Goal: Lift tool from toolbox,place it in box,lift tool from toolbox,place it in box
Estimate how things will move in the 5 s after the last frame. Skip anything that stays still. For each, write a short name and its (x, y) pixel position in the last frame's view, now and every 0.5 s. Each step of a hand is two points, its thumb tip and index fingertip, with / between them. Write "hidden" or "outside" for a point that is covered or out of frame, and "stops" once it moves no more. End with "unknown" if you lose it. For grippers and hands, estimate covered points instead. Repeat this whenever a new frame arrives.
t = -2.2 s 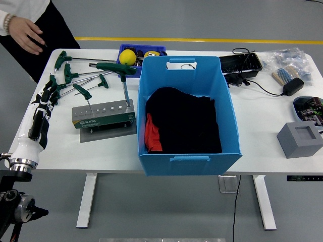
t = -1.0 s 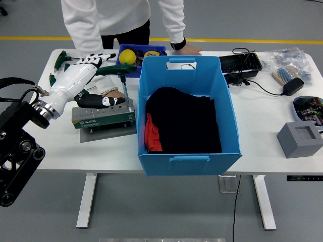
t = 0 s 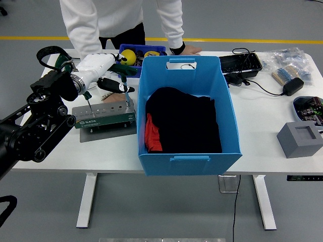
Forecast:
large green T-handle hex key: (122, 83) (122, 83) (122, 83) (122, 83) (122, 83) (124, 80) (125, 72) (125, 60) (127, 41) (145, 38) (175, 74)
white and black robot hand: (135, 90)/(126, 59) (140, 86)/(124, 63) (139, 86)/(120, 66) (140, 85)/(120, 67) (142, 83)/(122, 65) (144, 81)/(125, 59) (143, 73)/(127, 49) (141, 57)/(127, 34) (142, 32)/(127, 15) (162, 27)/(146, 13) (196, 66)/(180, 45)

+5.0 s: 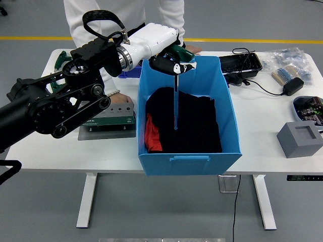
large green T-handle hex key: (175, 74) (177, 98) (181, 106) (179, 112) (174, 116) stops
white and black robot hand: (196, 66)/(180, 45) (192, 92)/(181, 72) (196, 100)/(185, 82) (200, 99)/(191, 83) (194, 81)/(187, 59) (164, 80)/(155, 58) (121, 98)/(106, 85) (110, 107)/(94, 95) (111, 110)/(95, 97) (109, 111)/(93, 97) (107, 112)/(90, 97)
human hand with bead bracelet on the left: (133, 103)/(125, 109) (133, 103)/(125, 109) (132, 103)/(125, 109) (132, 104)/(125, 109) (130, 103)/(123, 108) (121, 103)/(115, 107) (112, 104)/(105, 108) stops

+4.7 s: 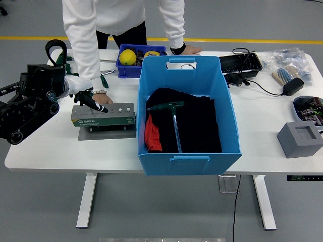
small green T-handle hex key: (86, 99) (85, 99) (85, 98) (90, 90) (94, 81) (96, 71) (146, 53) (188, 102) (185, 114) (178, 125) (179, 128)
white and black robot hand: (108, 111)/(91, 97) (106, 112)/(89, 97) (103, 112)/(90, 94) (107, 100)/(97, 80) (112, 87)/(103, 66) (114, 75)/(104, 53) (165, 60)/(155, 37) (205, 109)/(202, 87) (192, 126)/(192, 103) (192, 109)/(193, 88) (181, 81)/(179, 55)
human hand with bead bracelet on the left: (113, 104)/(105, 108) (112, 107)/(104, 111) (107, 108)/(97, 110) (109, 104)/(102, 108) (110, 102)/(104, 107) (107, 102)/(101, 107) (114, 99)/(103, 104) (101, 68)/(90, 80) outside outside outside
human hand with black watch on the right: (200, 55)/(202, 49) (200, 55)/(202, 49) (200, 55)/(202, 49) (200, 55)/(202, 49) (200, 55)/(202, 49) (200, 55)/(202, 49) (200, 55)/(202, 49) (199, 55)/(202, 49) (130, 29)/(136, 35) (59, 25)/(67, 29) outside

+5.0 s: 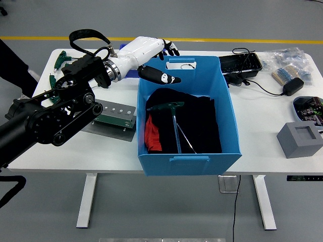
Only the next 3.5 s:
white and black robot hand: (181, 81)/(179, 55) (130, 52)/(124, 34) (77, 52)/(73, 43) (48, 72)/(63, 67) (47, 79)/(66, 77) (52, 79)/(69, 78) (52, 76)/(68, 76) (49, 76)/(67, 76)

